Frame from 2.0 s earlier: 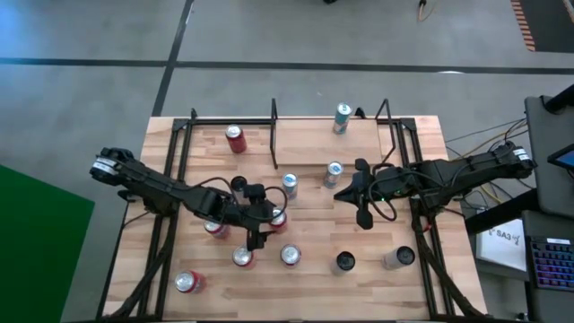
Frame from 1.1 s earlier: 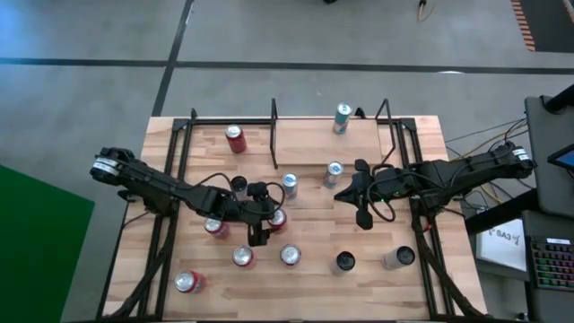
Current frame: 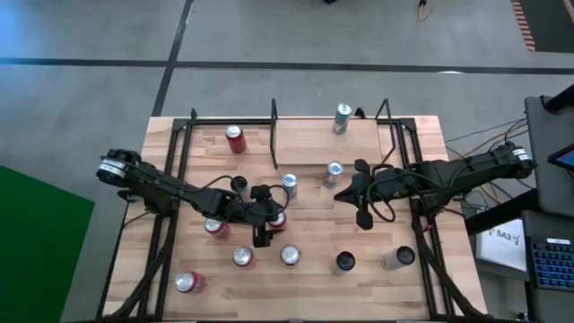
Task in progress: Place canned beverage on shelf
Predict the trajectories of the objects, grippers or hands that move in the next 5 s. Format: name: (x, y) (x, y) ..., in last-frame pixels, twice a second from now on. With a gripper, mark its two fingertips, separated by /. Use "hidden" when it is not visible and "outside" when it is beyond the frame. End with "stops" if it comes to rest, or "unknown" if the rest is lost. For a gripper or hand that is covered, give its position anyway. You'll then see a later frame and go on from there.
red soda can: (278, 221) (278, 221) (277, 222) (277, 222) (276, 222) (276, 221) (278, 216) (283, 200) (287, 172) (292, 152) (302, 140)
robot's left gripper: (282, 208)/(283, 229) (282, 209)/(283, 229) (282, 210)/(283, 229) (282, 211)/(283, 228) (281, 209)/(282, 227) (281, 208)/(282, 226) (281, 203)/(281, 222) (287, 186)/(287, 207) (290, 157)/(291, 177) (289, 131)/(293, 151) (306, 123)/(309, 141)
robot's right gripper: (334, 198)/(334, 198) (331, 200)/(331, 200) (322, 205)/(322, 205) (322, 205)/(322, 205) (322, 205)/(322, 205) (322, 205)/(322, 205) (322, 205)/(322, 205) (316, 204)/(316, 204) (314, 190)/(314, 190) (319, 185)/(319, 184) (325, 182)/(325, 182)

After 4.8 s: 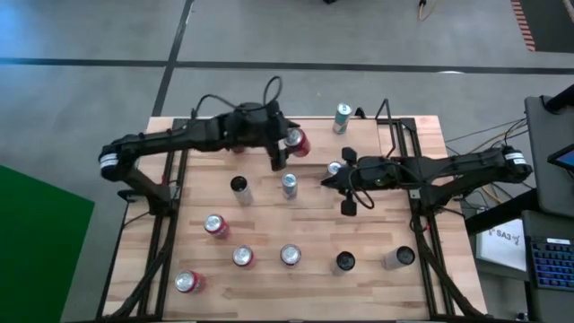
red soda can: (297, 142) (309, 136) (312, 140) (311, 142) (311, 144) (311, 146) (310, 147) stops
robot's left gripper: (300, 125)/(303, 145) (311, 121)/(316, 137) (312, 124)/(319, 138) (311, 126)/(319, 139) (311, 129)/(319, 142) (311, 130)/(318, 143) (310, 132)/(317, 146) (309, 133)/(316, 147) (308, 134)/(315, 148) (308, 133)/(316, 149) (308, 121)/(315, 138)

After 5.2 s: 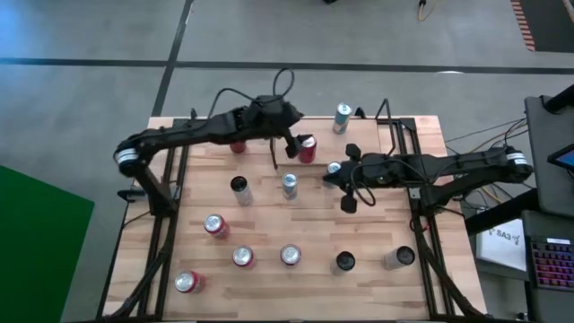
red soda can: (307, 149) (307, 149) (307, 149) (306, 149) (304, 148) (300, 146) (298, 145) (296, 142) (296, 141) (296, 140) (291, 139)
robot's left gripper: (303, 117)/(310, 136) (284, 142)/(288, 159) (264, 155)/(266, 165) (253, 156)/(255, 163) stops
robot's right gripper: (323, 178)/(323, 178) (315, 166)/(315, 166) (317, 153)/(317, 153) (319, 150)/(319, 150) (315, 148)/(315, 148) (309, 146)/(309, 146) (304, 152)/(304, 152) (301, 146)/(301, 146) (300, 144)/(300, 144) (307, 138)/(307, 138) (301, 139)/(301, 139)

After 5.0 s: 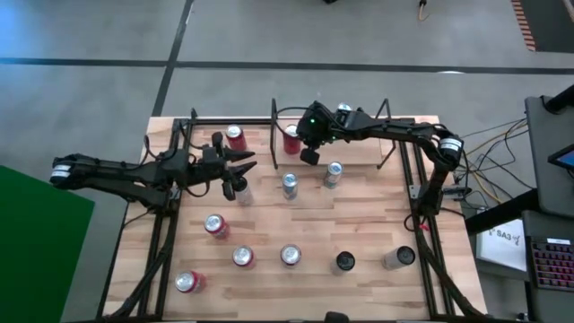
robot's right gripper: (302, 139)/(302, 139) (297, 147)/(297, 147) (294, 139)/(294, 139) (297, 140)/(297, 140) (298, 135)/(298, 135) (296, 141)/(296, 141) (288, 140)/(288, 140) (289, 137)/(289, 137) (295, 133)/(295, 133) (295, 131)/(295, 131) (300, 133)/(300, 133)

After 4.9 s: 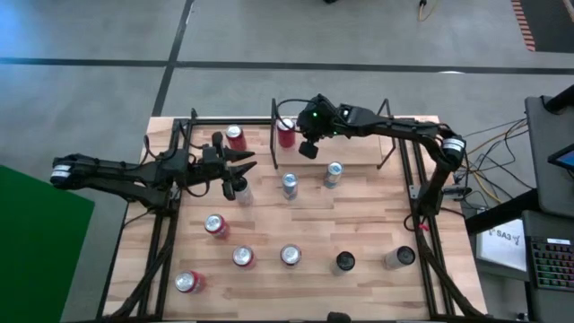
robot's left gripper: (255, 154)/(257, 161) (259, 157)/(261, 163) (262, 160)/(263, 166) (263, 165)/(264, 171) (266, 168)/(267, 173) (265, 178)/(267, 184) (247, 181)/(248, 188) (240, 181)/(242, 190) (240, 176)/(243, 198) stops
robot's right gripper: (300, 132)/(300, 132) (302, 148)/(302, 148) (313, 176)/(313, 176) (320, 197)/(320, 197) (315, 201)/(315, 201) stops

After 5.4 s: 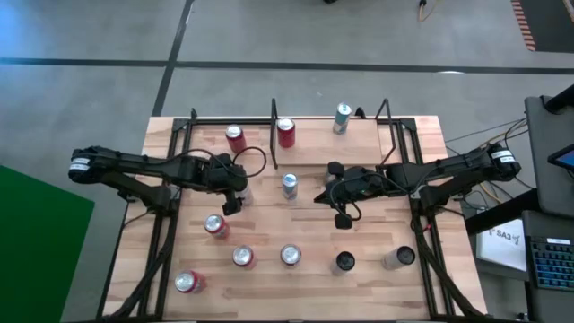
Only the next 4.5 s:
white can with black top: (241, 190) (241, 190) (242, 191) (242, 191) (245, 189) (251, 191) (260, 196) (269, 202) (273, 209) (273, 211)
robot's left gripper: (239, 176)/(244, 198) (241, 177)/(246, 198) (242, 183)/(246, 199) (243, 184)/(245, 198) (247, 181)/(249, 196) (251, 181)/(252, 196) (260, 187)/(259, 204) (267, 190)/(265, 208) (270, 200)/(266, 218) (272, 200)/(267, 218)
robot's right gripper: (314, 201)/(314, 201) (314, 201)/(314, 201) (314, 201)/(314, 201) (314, 201)/(314, 201) (314, 201)/(314, 201) (312, 200)/(312, 200) (302, 199)/(302, 199) (291, 201)/(291, 201) (289, 206)/(289, 206) (291, 211)/(291, 211)

